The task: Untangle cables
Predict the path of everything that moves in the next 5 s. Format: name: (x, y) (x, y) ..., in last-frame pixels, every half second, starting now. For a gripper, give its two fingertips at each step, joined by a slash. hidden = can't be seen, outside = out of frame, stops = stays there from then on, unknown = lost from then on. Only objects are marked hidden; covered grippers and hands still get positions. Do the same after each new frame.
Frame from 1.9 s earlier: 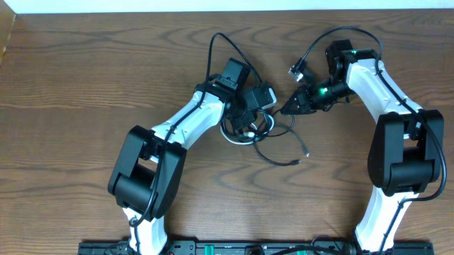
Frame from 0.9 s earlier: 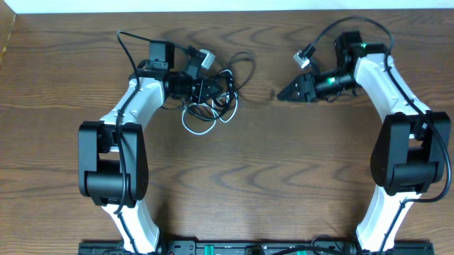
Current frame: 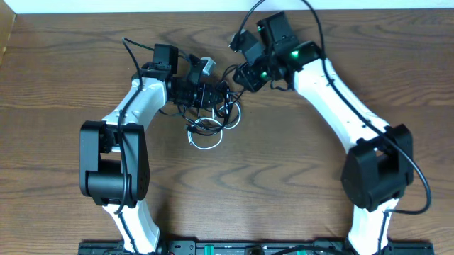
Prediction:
long black cable: (219, 103) (219, 106) (216, 109) (222, 102) (228, 95) (235, 95) (242, 96) (246, 96) (245, 96) (243, 94) (244, 79)
coiled black cable: (211, 110) (211, 112) (207, 113) (208, 107) (209, 101) (209, 101) (209, 101) (211, 101) (214, 102) stops
robot's left gripper: (222, 98)/(223, 98) (224, 101)/(225, 101) (219, 99)/(219, 99) (215, 100)/(215, 100) (204, 97)/(204, 97) (206, 94)/(206, 94) (207, 94)/(207, 94) (213, 92)/(213, 92) (215, 90)/(215, 90) (221, 91)/(221, 92) (220, 91)/(220, 91)
robot's right gripper: (234, 79)/(242, 73) (229, 94)/(237, 87) (228, 107)/(228, 107) (233, 96)/(233, 96) (261, 78)/(261, 78) (296, 65)/(298, 64) (314, 66)/(336, 64) (266, 67)/(283, 66) (230, 64)/(242, 69) (236, 66)/(236, 66) (252, 42)/(252, 42)

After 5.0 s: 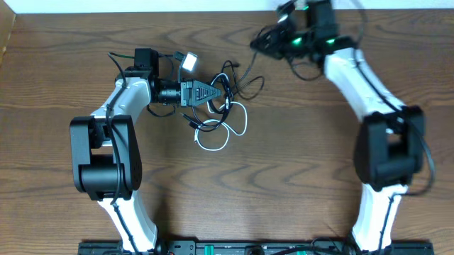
long black cable: (244, 79) (250, 71) (269, 73) (278, 76) (280, 79) (279, 84) (272, 90) (273, 95) (278, 94) (269, 87) (275, 88)
coiled black cable: (216, 103) (222, 101) (215, 101) (214, 101) (217, 101) (225, 105) (227, 109) (230, 113) (234, 110) (231, 95) (237, 99)
white cable: (219, 120) (226, 118) (221, 117) (221, 117) (224, 118) (230, 121) (230, 123) (232, 125) (237, 122) (244, 113) (251, 117)
robot's left gripper: (220, 91)/(220, 91) (219, 91)/(220, 92) (208, 95)/(209, 95) (204, 96)/(205, 96) (214, 91)/(214, 91) (235, 97)/(235, 97) (235, 100)/(235, 100) (237, 101)/(237, 101) (244, 102)/(244, 102) (240, 91)/(240, 92) (246, 96)/(246, 96)
robot's right gripper: (252, 42)/(252, 42) (291, 25)/(291, 25) (346, 24)/(346, 24) (356, 41)/(356, 41) (340, 46)/(340, 46) (317, 52)/(317, 52) (281, 79)/(281, 79) (281, 95)/(281, 95) (266, 107)/(278, 109) (277, 93)/(286, 84) (303, 75)/(323, 65)

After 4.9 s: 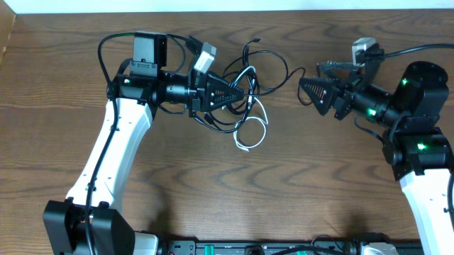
long black cable: (272, 84) (285, 104) (287, 120) (277, 126) (276, 129) (277, 131) (277, 131) (277, 132) (278, 130) (276, 126) (271, 116)
coiled black cable: (233, 95) (249, 116) (253, 128) (242, 127) (240, 128) (243, 131) (242, 131) (242, 132) (244, 130) (243, 127) (240, 117)
white cable: (248, 113) (262, 130) (268, 142) (262, 145) (258, 147) (257, 148) (257, 149) (256, 149) (257, 149) (257, 147) (256, 141)
robot's left gripper: (243, 93)/(243, 94) (266, 111)/(266, 113) (270, 122)/(270, 123) (259, 121)/(260, 122) (258, 121)/(259, 122) (265, 127)/(265, 128) (264, 129)/(264, 130) (264, 129)/(264, 130) (266, 125)/(267, 126) (268, 125)/(268, 126) (258, 101)/(259, 102)
robot's right gripper: (301, 79)/(320, 67) (309, 58)/(320, 59) (291, 72)/(292, 80) (286, 83)/(286, 89) (285, 94)/(291, 107) (276, 95)/(283, 105) (282, 94)/(288, 102) (295, 97)/(302, 104) (299, 118)/(305, 123) (276, 117)/(285, 120) (278, 112)/(290, 105)

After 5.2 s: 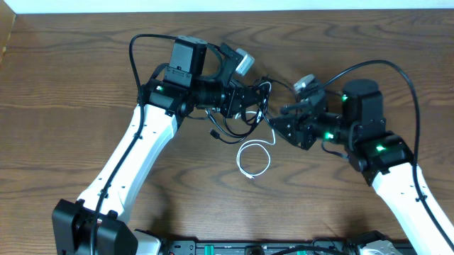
long black cable: (270, 110) (270, 111) (270, 112) (270, 111) (270, 110) (265, 108) (264, 107) (284, 106) (320, 100) (338, 102) (326, 106)
coiled black cable: (240, 112) (240, 112) (240, 112) (239, 111) (239, 110) (238, 109) (234, 106) (221, 100) (205, 96) (195, 93) (170, 97)
white cable: (256, 137) (256, 139) (255, 139) (255, 139) (255, 137) (255, 138) (253, 137) (244, 131) (233, 122) (226, 118) (208, 114)
robot's left gripper: (260, 96)/(260, 96) (260, 93)/(261, 93) (257, 91)/(258, 91) (257, 90)/(258, 90) (257, 90)/(258, 90) (260, 89)/(260, 89) (245, 84)/(247, 84) (226, 76)/(227, 76) (201, 79)/(202, 79) (182, 80)/(183, 80) (152, 90)/(153, 90)
robot's right gripper: (269, 122)/(279, 113) (267, 124)/(278, 113) (272, 129)/(282, 119) (275, 129)/(285, 122) (279, 126)/(289, 118) (280, 114)/(280, 114) (285, 95)/(285, 95) (329, 108)/(329, 108) (412, 92)/(412, 92) outside outside

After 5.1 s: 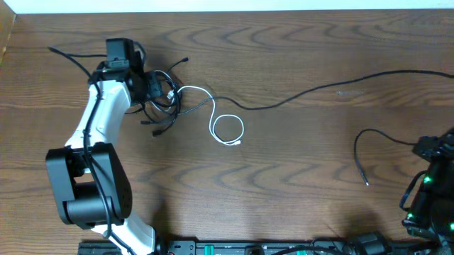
long black cable: (323, 106) (306, 104) (290, 101) (277, 99) (278, 100) (285, 101) (289, 102) (292, 103) stops
coiled black cable: (165, 98) (171, 99) (178, 100) (183, 101) (185, 101) (199, 102) (213, 102) (227, 105) (227, 108) (232, 110) (234, 113)
white cable: (204, 113) (206, 113) (209, 112) (211, 111) (211, 112) (215, 114) (223, 116) (232, 119) (234, 120) (238, 123) (240, 126)
robot's left gripper: (151, 91)/(152, 91) (178, 85)/(178, 85) (184, 84)/(188, 85) (167, 85)/(185, 86) (176, 89)/(180, 89) (193, 88)/(194, 88) (207, 86)/(208, 87) (226, 90)/(227, 90) (228, 92)/(228, 92) (231, 95)/(232, 95) (198, 97)/(215, 95)
robot's right gripper: outside (365, 84)/(365, 84) (301, 108)/(328, 110) (275, 98)/(302, 99) (247, 93)/(268, 89) (245, 83)/(264, 78) (244, 90)/(262, 86) (246, 96)/(256, 93) (239, 94)/(254, 90) (249, 98)/(249, 98) (256, 98)/(256, 98)

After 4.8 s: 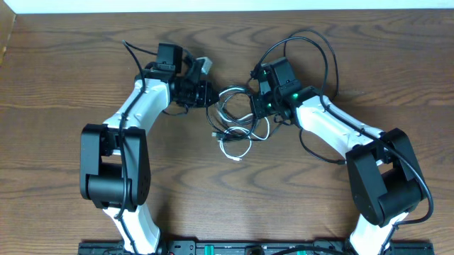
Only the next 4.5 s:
long black cable: (294, 105) (294, 105) (291, 104) (289, 103) (288, 102) (287, 101) (286, 101) stops
coiled black cable: (234, 113) (233, 113) (224, 109) (217, 107) (219, 108) (221, 110) (221, 109) (216, 107) stops
white cable: (240, 126) (240, 126) (234, 125) (230, 125) stops
robot's left gripper: (213, 98)/(216, 98) (210, 96)/(224, 98) (215, 99)/(216, 99) (196, 94)/(196, 94) (206, 91)/(207, 91) (208, 91)/(208, 91) (219, 94)/(219, 94) (189, 98)/(198, 97) (188, 99)/(204, 99) (183, 99)/(204, 101)
robot's right gripper: (255, 102)/(255, 102) (247, 99)/(247, 99) (235, 106)/(245, 101) (237, 102)/(259, 100) (228, 107)/(248, 106) (229, 109)/(243, 107) stops

